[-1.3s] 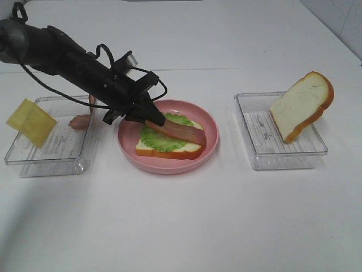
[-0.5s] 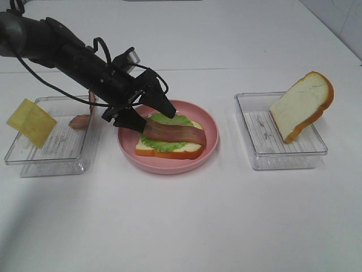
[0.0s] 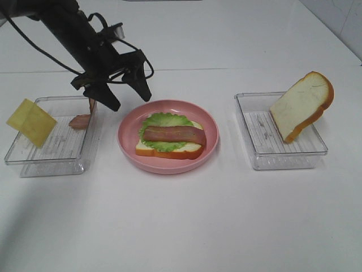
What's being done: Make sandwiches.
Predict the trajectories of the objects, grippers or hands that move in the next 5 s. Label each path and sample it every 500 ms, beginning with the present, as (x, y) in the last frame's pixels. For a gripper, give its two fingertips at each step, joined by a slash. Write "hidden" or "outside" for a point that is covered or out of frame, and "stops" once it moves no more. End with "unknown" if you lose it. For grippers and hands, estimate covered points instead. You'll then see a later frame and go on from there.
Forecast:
streaky bacon strip: (87, 112) (87, 112) (87, 112) (87, 112) (87, 112) (87, 112) (87, 112) (87, 112) (87, 112) (88, 109) (114, 90)
left gripper: (118, 109)/(148, 100) (94, 97)/(129, 90) (70, 84)/(109, 79) (51, 78)/(94, 76) (52, 99)/(92, 96) (55, 110)/(94, 106) (63, 112)/(96, 109) (79, 112)/(95, 110) (90, 111)/(95, 109) (91, 102)/(95, 100) (109, 74)/(113, 72)

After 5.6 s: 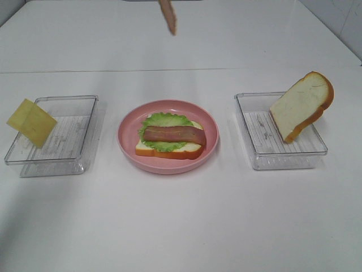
streaky bacon strip: (167, 10) (192, 12) (184, 57) (184, 83) (187, 94) (188, 116) (182, 120) (176, 125) (175, 126) (175, 127) (172, 129)
left gripper: outside outside (172, 45)/(175, 39) (171, 73)/(174, 67) (175, 83)/(179, 78) (177, 106)/(180, 101) (171, 109)/(174, 105) (164, 113)/(168, 107) (162, 116)/(168, 106) (160, 119)/(169, 106) (149, 124)/(164, 109)

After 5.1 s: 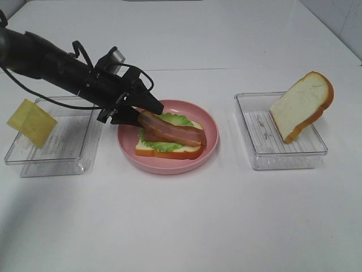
yellow cheese slice: (32, 122) (32, 122) (32, 122) (32, 122) (32, 122) (32, 122) (32, 122) (32, 122) (32, 122) (28, 113) (27, 88)
left gripper: (146, 125)/(162, 110) (118, 99)/(138, 90) outside outside (0, 79)/(11, 79) (0, 103)/(10, 104) (0, 112)/(30, 113) (3, 117)/(35, 118) (15, 117)/(31, 118) (21, 108)/(26, 109) (24, 82)/(29, 83)

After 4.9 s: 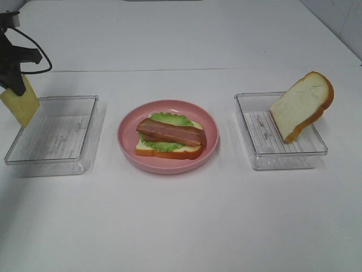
yellow cheese slice: (20, 100) (74, 63) (152, 64) (185, 103) (182, 127) (177, 130) (175, 125) stops
left gripper: (18, 94)/(22, 95) (71, 57)/(76, 56) (149, 57)/(153, 55) (183, 97)/(187, 94) (177, 122)/(181, 120) (169, 125)/(174, 123) (159, 110)/(170, 107) (134, 82)/(161, 78) outside outside outside

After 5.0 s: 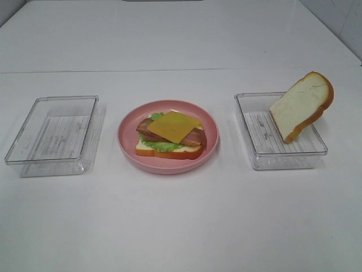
right gripper: outside outside outside outside outside outside (334, 31)/(361, 34) (320, 50)/(361, 51) (308, 75)/(356, 74) (295, 96)/(339, 99) (301, 105)/(316, 106)

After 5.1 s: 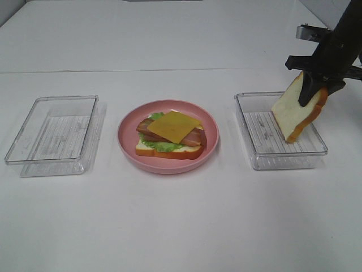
white bread slice: (300, 105) (312, 50) (305, 12) (248, 42) (192, 76) (171, 90) (163, 107) (167, 117) (167, 119) (170, 123) (170, 122)
right gripper: (302, 105)/(312, 106) outside outside (235, 48)/(240, 57) (198, 74)/(202, 84) (176, 89)/(180, 99) (166, 106)/(171, 115) (169, 116)/(174, 125) (169, 116)/(175, 126) (161, 105)/(184, 136) (170, 104)/(196, 131)

